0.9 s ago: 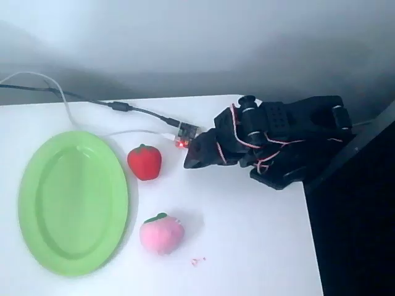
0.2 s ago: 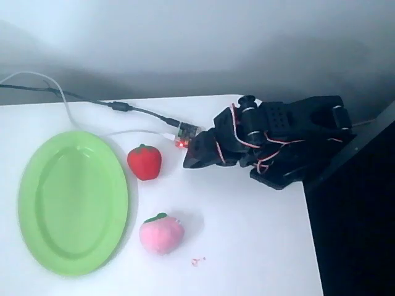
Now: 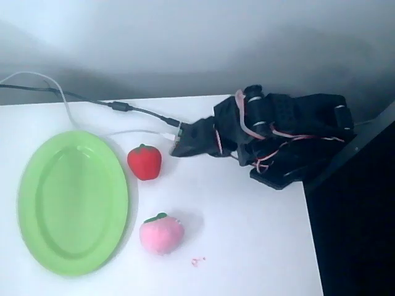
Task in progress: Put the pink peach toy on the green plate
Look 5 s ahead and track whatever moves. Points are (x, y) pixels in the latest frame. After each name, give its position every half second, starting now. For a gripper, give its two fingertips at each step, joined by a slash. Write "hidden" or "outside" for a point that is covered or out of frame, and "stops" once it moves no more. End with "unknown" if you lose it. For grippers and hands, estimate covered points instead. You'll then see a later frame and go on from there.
pink peach toy: (162, 234) (162, 234) (162, 234) (162, 234) (146, 206) (120, 160) (68, 163) (63, 179) (57, 187) stops
gripper: (158, 152)/(158, 152) (97, 194)/(97, 194) (141, 244)/(167, 240) (124, 274)/(176, 263) (135, 281)/(168, 272) (122, 265)/(127, 264) (30, 166)/(35, 167) (26, 220)/(31, 219) (21, 204)/(78, 210) outside/(14, 180) (146, 140)/(146, 140)

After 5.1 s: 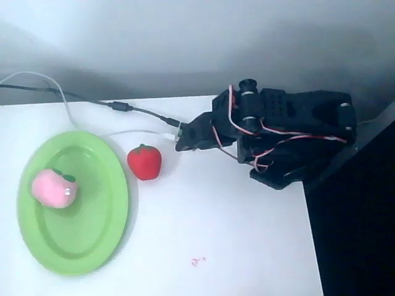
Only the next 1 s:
gripper: (156, 138)/(156, 138) (174, 157)/(174, 157) (180, 158)/(182, 158)

